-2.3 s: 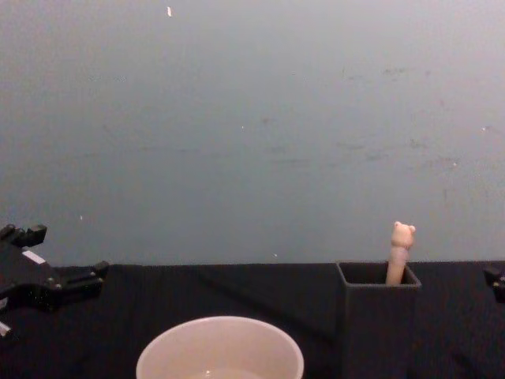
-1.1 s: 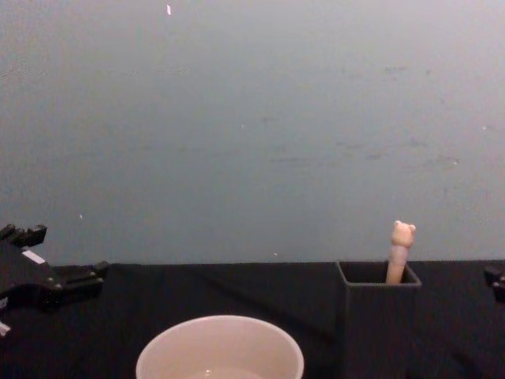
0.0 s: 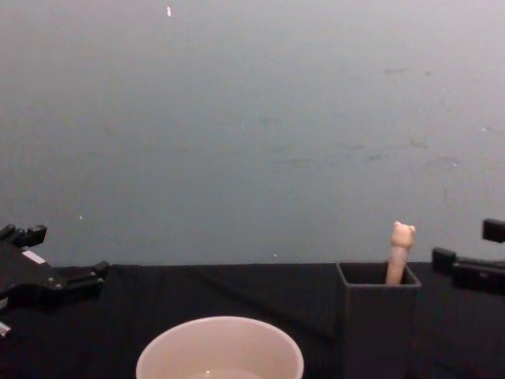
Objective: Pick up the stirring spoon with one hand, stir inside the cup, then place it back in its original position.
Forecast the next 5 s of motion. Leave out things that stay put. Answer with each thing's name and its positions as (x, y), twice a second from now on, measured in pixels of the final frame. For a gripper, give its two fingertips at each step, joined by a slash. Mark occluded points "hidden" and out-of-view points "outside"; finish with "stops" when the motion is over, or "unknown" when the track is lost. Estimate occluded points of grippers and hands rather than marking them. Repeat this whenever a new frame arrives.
spoon with bear-shaped handle: (387, 303) (387, 303) (387, 303) (387, 303) (387, 303) (387, 303) (388, 303) (390, 302) (390, 302) (388, 292) (394, 261)
robot's right gripper: (439, 258)/(488, 229) (386, 260)/(433, 235) (370, 247)/(417, 231) (366, 250)/(412, 236) (367, 251)/(414, 238) (368, 250)/(412, 238) (378, 247)/(402, 240) (387, 245)/(397, 242) (387, 245)/(397, 242) (386, 235)/(396, 232) (395, 199)/(405, 198)

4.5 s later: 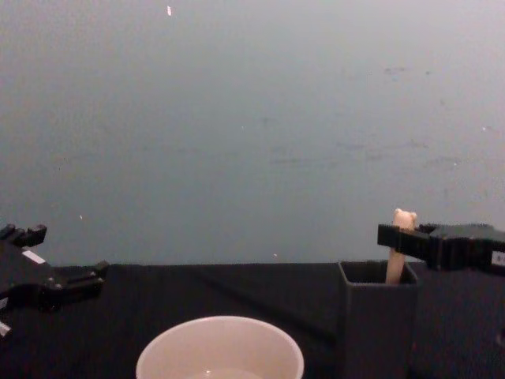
spoon with bear-shaped handle: (388, 292) (394, 261) (386, 203) (370, 158) (320, 178) (287, 239) (268, 284) (244, 305) (217, 322) (210, 321) (242, 308)
robot's right gripper: (386, 235)/(396, 232) (395, 199)/(405, 198) (403, 139)/(413, 140) (385, 83)/(395, 86) (326, 106)/(336, 106) (284, 166)/(294, 163) (257, 215)/(266, 208) (227, 252)/(236, 242) (186, 269)/(196, 257) (179, 256)/(190, 246) (222, 243)/(232, 233)

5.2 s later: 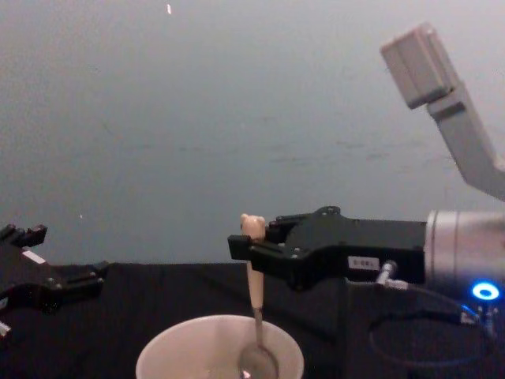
spoon with bear-shaped handle: (257, 307) (241, 354) (222, 337) (203, 320) (250, 313) (258, 336) (220, 342) (212, 334) (232, 342) (252, 351) (221, 324)
robot's right gripper: (237, 244)/(246, 235) (224, 286)/(233, 274) (178, 285)/(189, 273) (183, 259)/(194, 250) (230, 251)/(240, 241) (246, 269)/(255, 258) (192, 284)/(202, 271) (192, 260)/(203, 251) (239, 254)/(249, 245) (227, 291)/(237, 279) (191, 268)/(202, 257)

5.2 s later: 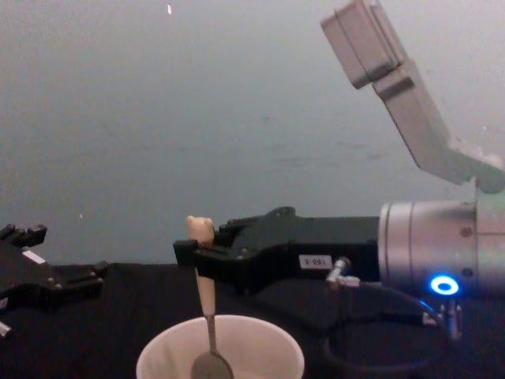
spoon with bear-shaped handle: (209, 313) (230, 297) (241, 282) (252, 267) (264, 252) (290, 218) (324, 189) (355, 174) (383, 164) (392, 184) (392, 214)
robot's right gripper: (184, 251)/(195, 241) (206, 236)/(217, 227) (215, 231)/(227, 223) (228, 210)/(239, 204) (253, 185)/(265, 182) (287, 150)/(298, 150) (323, 123)/(333, 125) (360, 105)/(369, 108) (389, 97)/(398, 100) (393, 117)/(402, 118) (394, 151)/(403, 151)

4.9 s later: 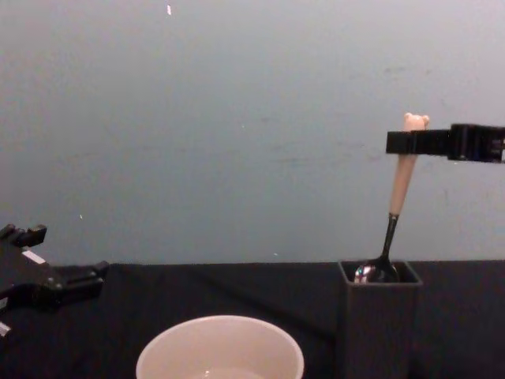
spoon with bear-shaped handle: (393, 208) (390, 238) (388, 266) (389, 283) (390, 286) (390, 292) (391, 302) stops
robot's right gripper: (394, 144)/(402, 144) (388, 178)/(398, 178) (388, 206)/(397, 206) (388, 223)/(398, 223) (389, 227)/(398, 227) (389, 227)/(398, 227) (377, 226)/(404, 226) (372, 218)/(416, 218) (426, 136)/(486, 130) (459, 230)/outside (464, 267)/outside

